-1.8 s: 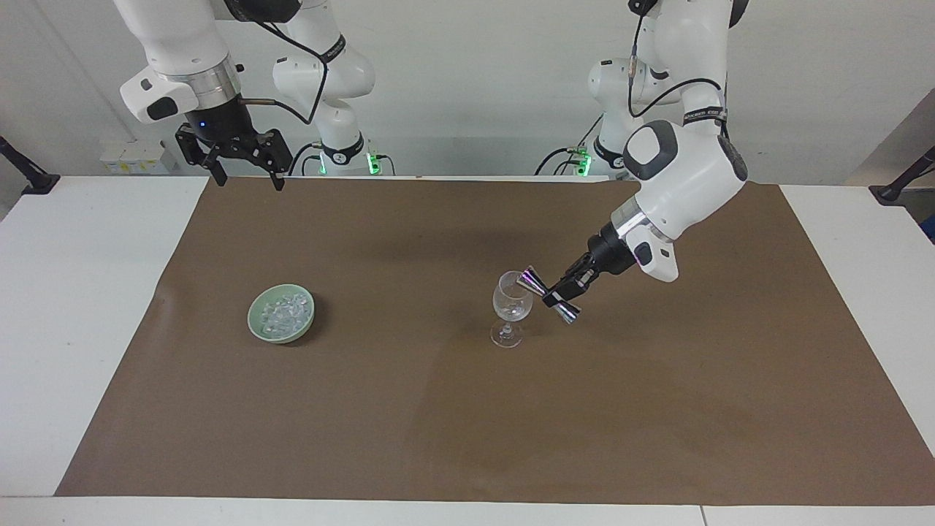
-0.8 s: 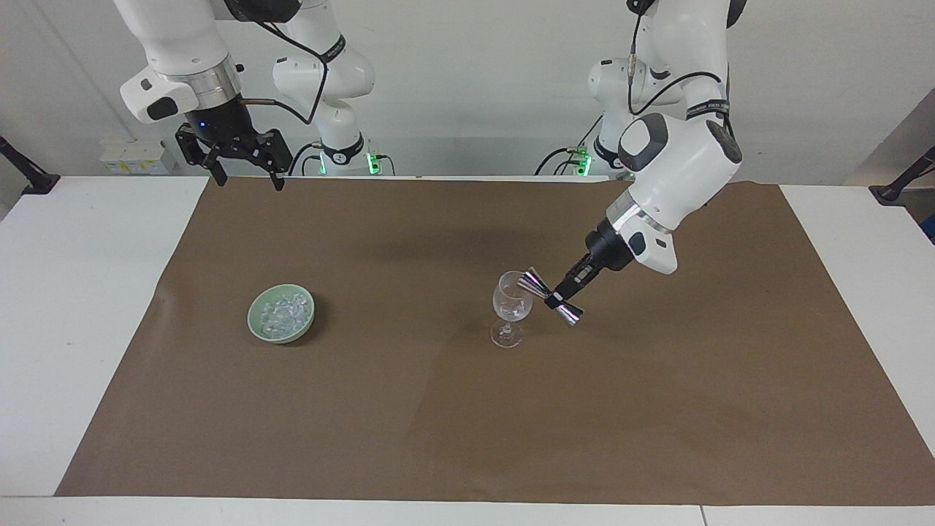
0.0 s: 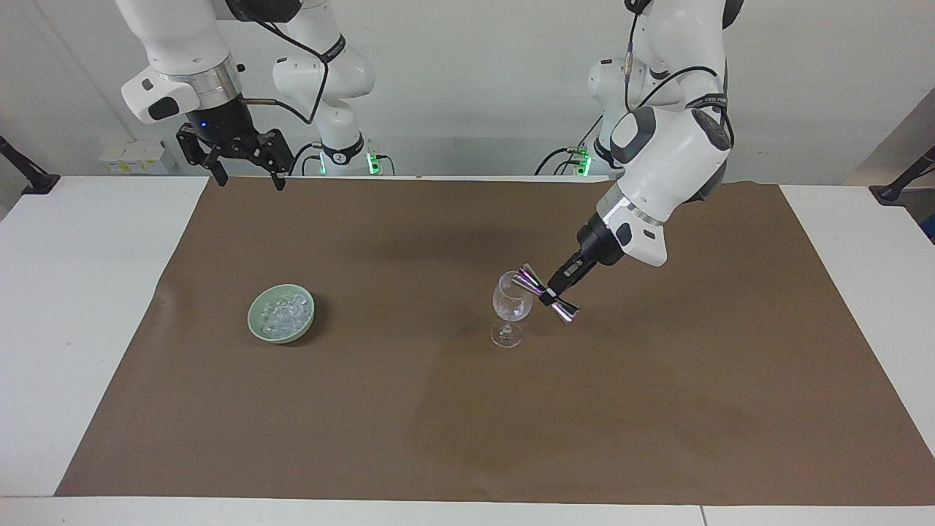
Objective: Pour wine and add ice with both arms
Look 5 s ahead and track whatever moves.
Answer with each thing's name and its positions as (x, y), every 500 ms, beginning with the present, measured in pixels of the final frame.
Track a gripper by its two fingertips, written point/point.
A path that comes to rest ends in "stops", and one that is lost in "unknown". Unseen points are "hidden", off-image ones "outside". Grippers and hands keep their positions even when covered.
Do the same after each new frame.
metal jigger: (545, 294) (545, 294) (544, 292) (546, 291) (544, 287) (569, 291) (622, 287) (672, 281) (693, 286) (701, 289) (700, 297)
robot's left gripper: (545, 301)/(550, 298) (547, 302)/(552, 298) (544, 300)/(549, 297) (545, 299)/(551, 296) (542, 294)/(548, 291) (565, 300)/(569, 296) (620, 296)/(619, 289) (674, 291)/(670, 283) (692, 298)/(688, 289) (700, 301)/(696, 292) (698, 307)/(694, 298)
robot's right gripper: (226, 182)/(279, 186) (226, 182)/(280, 186) (226, 182)/(280, 186) (227, 183)/(280, 187) (226, 189)/(279, 193) (220, 212)/(272, 216) (229, 240)/(279, 242) (231, 265)/(278, 266) (240, 284)/(285, 285) (246, 293)/(290, 294) (251, 297)/(294, 297)

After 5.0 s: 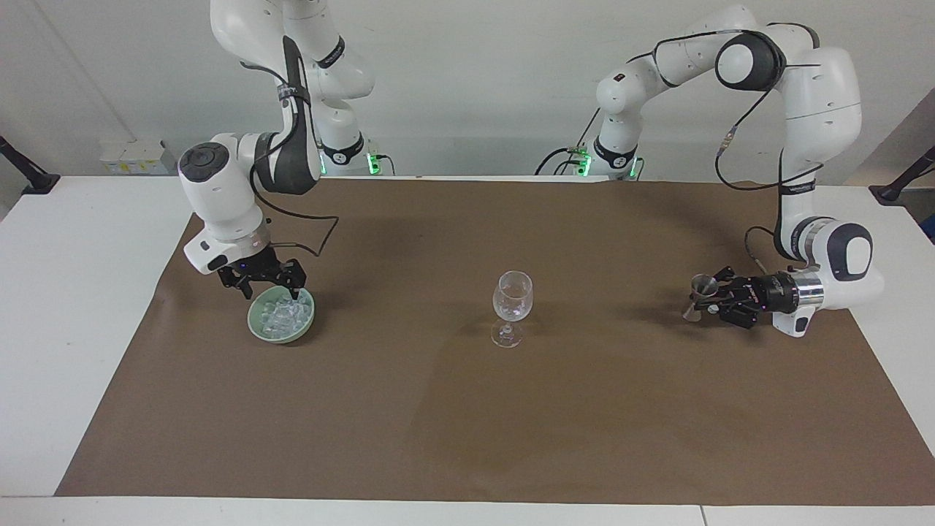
clear ice cube: (280, 311) (280, 311) (280, 311) (280, 311) (280, 311) (279, 311) (277, 311) (276, 306) (325, 288) (401, 268) (455, 253)
robot's right gripper: (251, 297)/(294, 297) (252, 303)/(295, 302) (257, 313)/(298, 311) (267, 313)/(296, 311) (275, 313)/(292, 311) (277, 313)/(288, 312) (272, 310)/(284, 309) (271, 307)/(282, 306) (316, 288)/(329, 287) (397, 267)/(409, 266) (455, 249)/(467, 248)

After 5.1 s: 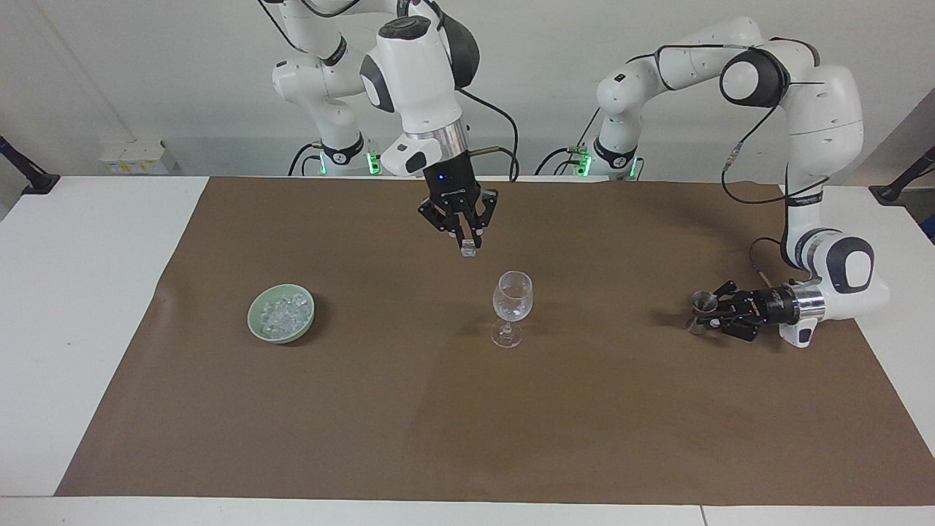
clear ice cube: (469, 248) (498, 251) (515, 261) (521, 266) (519, 267) (516, 270) (513, 300) (513, 310) stops
robot's left gripper: (700, 321)/(696, 313) (700, 322)/(697, 313) (701, 322)/(698, 314) (702, 323)/(699, 314) (703, 323)/(699, 315) (705, 328)/(699, 316) (719, 339)/(706, 308) (738, 339)/(724, 301) (754, 326)/(740, 286) (738, 307)/(731, 269) (710, 285)/(719, 255)
robot's right gripper: (465, 247)/(478, 246) (493, 250)/(506, 248) (513, 261)/(525, 259) (518, 264)/(530, 262) (515, 267)/(527, 265) (512, 270)/(524, 269) (499, 271)/(533, 266) (457, 281)/(505, 278) (355, 248)/(405, 252) (315, 205)/(366, 211) (294, 205)/(346, 210)

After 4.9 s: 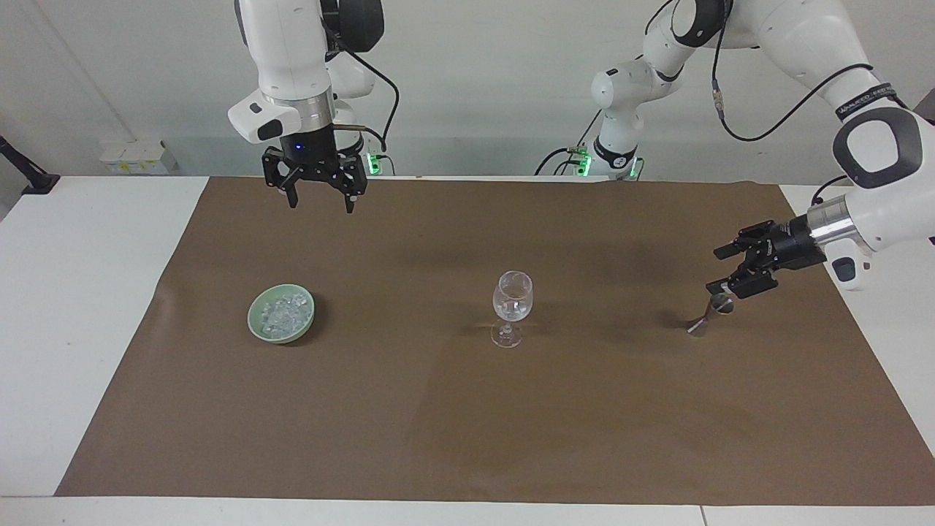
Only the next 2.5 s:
robot's left gripper: (712, 289)/(718, 257) (715, 272)/(734, 250) (724, 242)/(760, 229) (725, 236)/(761, 223) (724, 221)/(766, 213) (717, 217)/(766, 211)
robot's right gripper: (296, 205)/(348, 210) (270, 204)/(322, 209) (235, 185)/(286, 188) (225, 171)/(277, 174) (226, 171)/(277, 174) (233, 174)/(284, 177)

